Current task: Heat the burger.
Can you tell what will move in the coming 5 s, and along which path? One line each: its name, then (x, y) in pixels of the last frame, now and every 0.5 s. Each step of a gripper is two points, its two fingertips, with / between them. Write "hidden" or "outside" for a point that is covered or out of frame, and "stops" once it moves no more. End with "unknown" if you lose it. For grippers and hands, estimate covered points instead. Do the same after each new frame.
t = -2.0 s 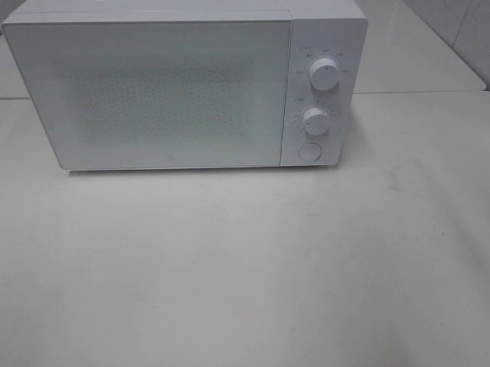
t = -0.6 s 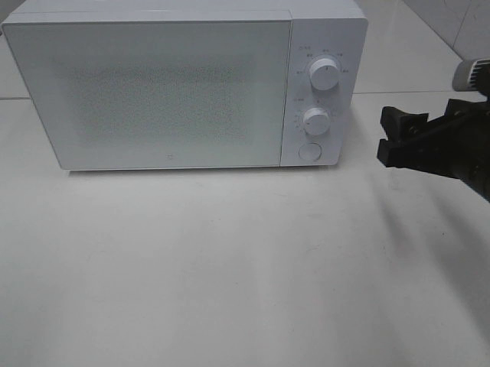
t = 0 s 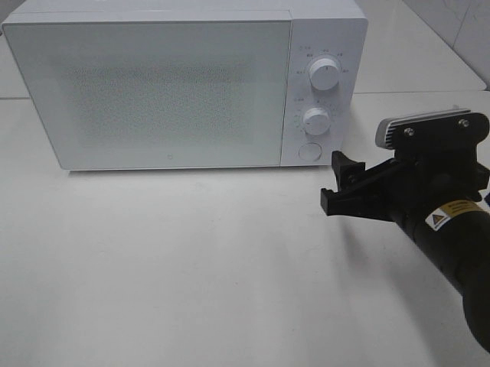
right gripper: (332, 160)/(336, 153) (310, 175)/(314, 169) (318, 162)/(323, 158) (332, 159)/(335, 163) (336, 167)/(338, 173) (323, 174)/(324, 180) (309, 172)/(311, 178) (308, 161)/(309, 167) (308, 156)/(309, 161) (307, 152)/(308, 157) (307, 149)/(308, 155)

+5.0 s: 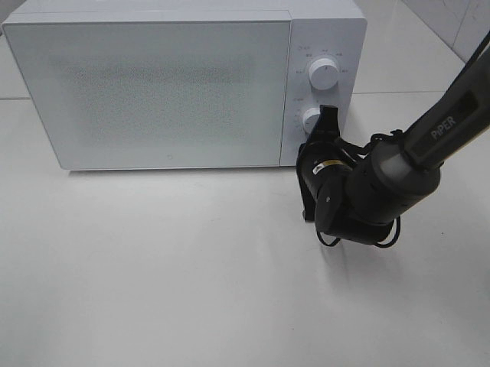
white microwave door: (155, 94) (142, 124) (112, 156) (100, 164) stops
right gripper: (307, 149)/(308, 154) (307, 149)/(308, 154) (307, 148)/(308, 154) (308, 148)/(309, 154) (316, 160)/(317, 165) (306, 181)/(310, 186) (310, 225)/(313, 234) (326, 241)/(329, 251) (358, 225)/(361, 233) (377, 219)/(382, 224) (368, 224)/(372, 229)

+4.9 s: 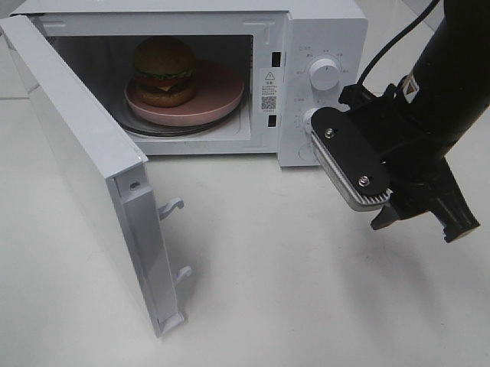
right gripper: (371, 224)/(375, 229) (360, 225)/(364, 229) (312, 190)/(315, 194) (255, 164)/(258, 168) (227, 161)/(230, 165) (210, 155)/(213, 161) (192, 149)/(196, 158) (181, 139)/(185, 151) (180, 124)/(183, 138) (183, 117)/(184, 128) (186, 118)/(188, 127)

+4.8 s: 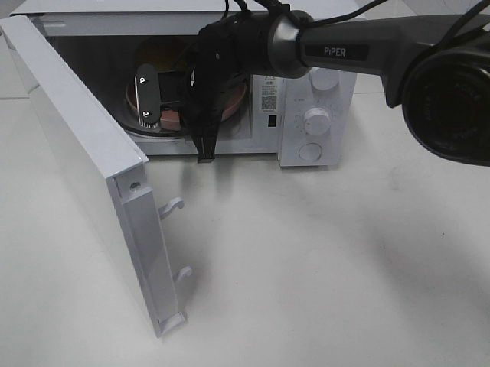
burger: (165, 70) (162, 75) (158, 81) (154, 86) (149, 90) (166, 99) (213, 125) (260, 134) (320, 141) (407, 127) hidden
pink plate: (186, 93) (184, 98) (182, 103) (179, 107) (176, 110) (191, 121) (237, 149) (285, 162) (349, 174) (433, 167) (467, 175)
right gripper: (183, 117)/(185, 125) (191, 120)/(193, 128) (199, 123)/(202, 131) (207, 126)/(210, 134) (217, 128)/(220, 137) (238, 144)/(241, 152) (278, 190)/(283, 203) (321, 210)/(328, 225) (383, 227)/(390, 243) (464, 216)/(469, 229) outside

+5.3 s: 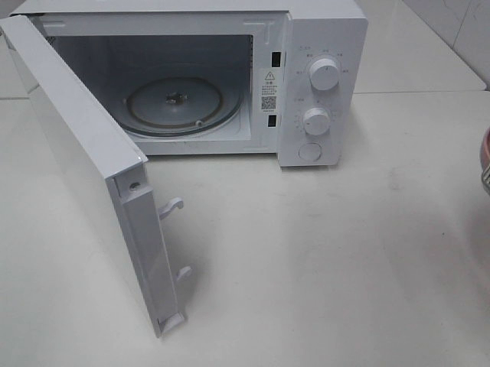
pink plate: (488, 180) hidden hidden hidden hidden (488, 268) stops
right gripper: outside outside outside outside outside (487, 278)/(476, 297) (466, 232)/(471, 273) (454, 208)/(469, 261) outside outside outside

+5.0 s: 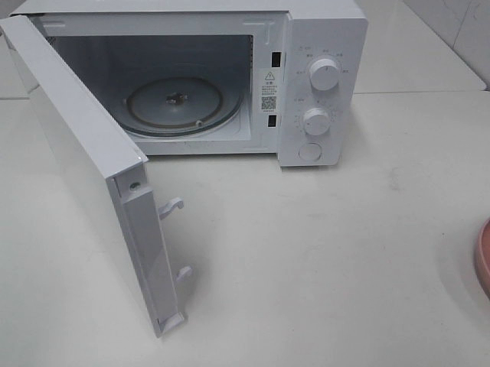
white microwave door: (100, 164) (100, 164) (100, 164) (100, 164) (100, 164) (100, 164) (100, 164) (100, 164) (100, 164) (105, 160) (131, 138)

